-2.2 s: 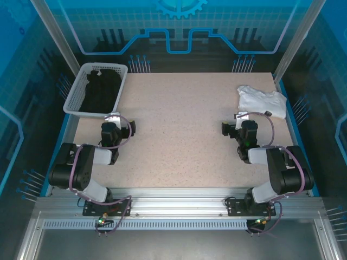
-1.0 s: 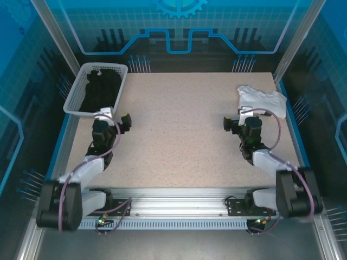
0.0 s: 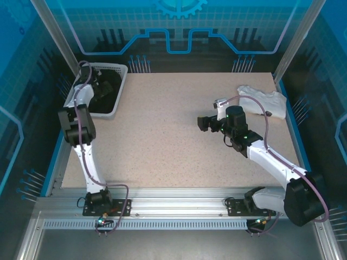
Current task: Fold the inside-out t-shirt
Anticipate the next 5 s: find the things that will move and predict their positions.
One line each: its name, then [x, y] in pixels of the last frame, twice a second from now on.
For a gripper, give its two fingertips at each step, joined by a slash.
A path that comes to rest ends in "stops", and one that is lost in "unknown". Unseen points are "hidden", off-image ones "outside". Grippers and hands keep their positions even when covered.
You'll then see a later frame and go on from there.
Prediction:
black t-shirt: [101, 92] [109, 84] [123, 48] [144, 81] [166, 114] [179, 134] [179, 134] [181, 132] [195, 125] [203, 121] [188, 127]
robot's left gripper: [97, 98]/[109, 91] [95, 73]/[96, 73] [122, 40]/[123, 40] [160, 112]/[174, 111] [154, 115]/[169, 115] [154, 117]/[169, 116] [152, 134]/[162, 131] [161, 125]/[161, 125] [126, 83]/[126, 83] [130, 76]/[130, 76] [127, 90]/[127, 90]
robot's right gripper: [200, 117]/[218, 112] [207, 115]/[226, 111] [222, 103]/[244, 101] [228, 103]/[247, 104] [221, 99]/[234, 103] [228, 103]/[241, 107] [200, 118]/[213, 118] [203, 119]/[203, 119] [231, 72]/[231, 72] [216, 71]/[216, 71] [203, 120]/[212, 119]

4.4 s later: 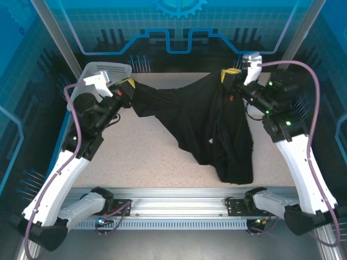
black t-shirt: [206, 119] [191, 126] [181, 130] [180, 129] [182, 128] [186, 124] [184, 125] [183, 125] [185, 118] [185, 117] [182, 120]
robot's left gripper: [131, 80]/[132, 79] [126, 86]/[126, 86] [146, 113]/[159, 112] [188, 139]/[194, 142] [176, 110]/[176, 110] [175, 118]/[185, 121] [186, 127]/[195, 131] [192, 127]/[192, 127] [162, 90]/[163, 90] [145, 72]/[146, 72] [137, 66]/[137, 66]
robot's right gripper: [224, 71]/[224, 71] [197, 100]/[206, 99] [214, 157]/[224, 156] [217, 160]/[222, 160] [225, 118]/[225, 118] [218, 103]/[218, 103] [226, 115]/[226, 115] [228, 114]/[228, 114] [224, 93]/[224, 93] [222, 64]/[223, 64] [223, 61]/[223, 61]

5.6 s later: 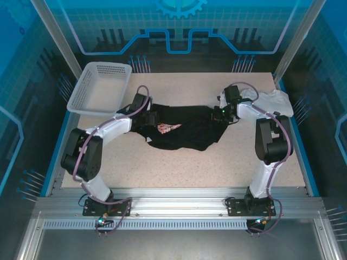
black t-shirt: [179, 125] [179, 125] [179, 125] [179, 125] [178, 126] [178, 126] [179, 125] [182, 119] [175, 106] [177, 95] [183, 52]
robot's left gripper: [147, 118]/[155, 118] [152, 137]/[161, 138] [145, 128]/[145, 128] [143, 135]/[143, 135] [144, 136]/[144, 136] [144, 136]/[144, 136] [144, 136]/[144, 136] [133, 114]/[133, 114] [85, 70]/[85, 70] [128, 42]/[128, 42] [81, 26]/[81, 26]
robot's right gripper: [214, 118]/[214, 118] [213, 113]/[213, 113] [218, 118]/[220, 118] [208, 122]/[216, 121] [211, 125]/[219, 122] [207, 124]/[218, 119] [207, 122]/[208, 121] [229, 86]/[229, 86] [274, 66]/[274, 66] [241, 37]/[241, 37] [287, 12]/[287, 12]

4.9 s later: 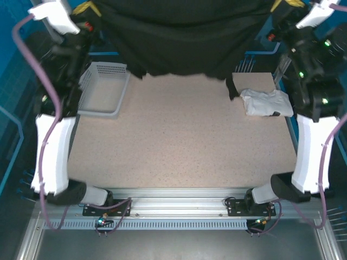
black t-shirt: [183, 34] [181, 102] [182, 119] [182, 120] [182, 120] [182, 122] [182, 122] [182, 122] [180, 121] [179, 118] [177, 116]
robot's left gripper: [91, 3]/[91, 3] [125, 115]/[125, 115] [140, 151]/[152, 149] [174, 135]/[182, 141] [182, 141]/[185, 143] [185, 135]/[185, 135] [180, 124]/[180, 124] [176, 119]/[176, 119] [175, 118]/[175, 118] [178, 113]/[179, 113] [183, 106]/[183, 106]
robot's right gripper: outside [242, 97]/[242, 97] [229, 131]/[229, 131] [231, 126]/[231, 126] [232, 127]/[232, 127] [233, 128]/[233, 128] [203, 134]/[213, 128] [178, 148]/[185, 139] [174, 141]/[185, 130] [174, 124]/[185, 116] [176, 121]/[189, 114]

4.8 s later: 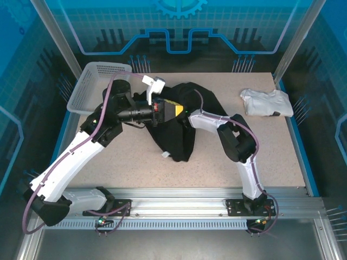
black t-shirt: [178, 116] [173, 115] [172, 112] [174, 118] [175, 124] [181, 134] [184, 136] [179, 116] [177, 118] [175, 127] [174, 127]
robot's left gripper: [183, 108]/[183, 108] [181, 99]/[181, 99] [158, 80]/[158, 81] [126, 81]/[127, 81] [126, 87]/[126, 86] [131, 113]/[139, 110] [171, 124]/[179, 124] [157, 107]/[157, 106] [146, 127]/[152, 124] [159, 123]/[171, 124] [171, 121]/[175, 122]
robot's right gripper: [175, 120]/[187, 113] [175, 123]/[189, 115] [183, 123]/[183, 122] [188, 128]/[188, 127] [183, 128]/[183, 128] [190, 110]/[190, 110] [190, 111]/[190, 111] [196, 73]/[196, 73] [198, 115]/[198, 114] [195, 144]/[195, 144] [195, 141]/[195, 141]

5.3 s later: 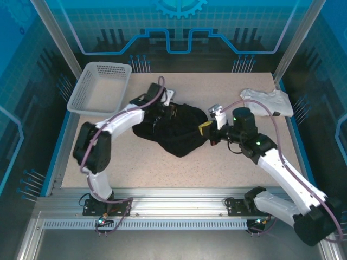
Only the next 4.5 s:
black t-shirt: [173, 127] [172, 125] [171, 131] [172, 132] [174, 132] [175, 136] [176, 136] [175, 135] [175, 135] [181, 119]
robot's left gripper: [174, 113]/[174, 113] [157, 80]/[157, 80] [161, 88]/[161, 88] [163, 92]/[163, 92] [155, 98]/[157, 98] [162, 121]/[169, 124] [175, 123]/[177, 124] [179, 116]/[179, 116] [176, 114]/[176, 114] [172, 94]/[173, 94]
robot's right gripper: [200, 127]/[200, 127] [210, 127]/[210, 126] [199, 135]/[208, 129] [184, 111]/[184, 111] [189, 108]/[189, 108] [187, 111]/[187, 111] [193, 108]/[194, 107] [201, 123]/[212, 117] [190, 132]/[191, 131] [212, 67]/[213, 67]

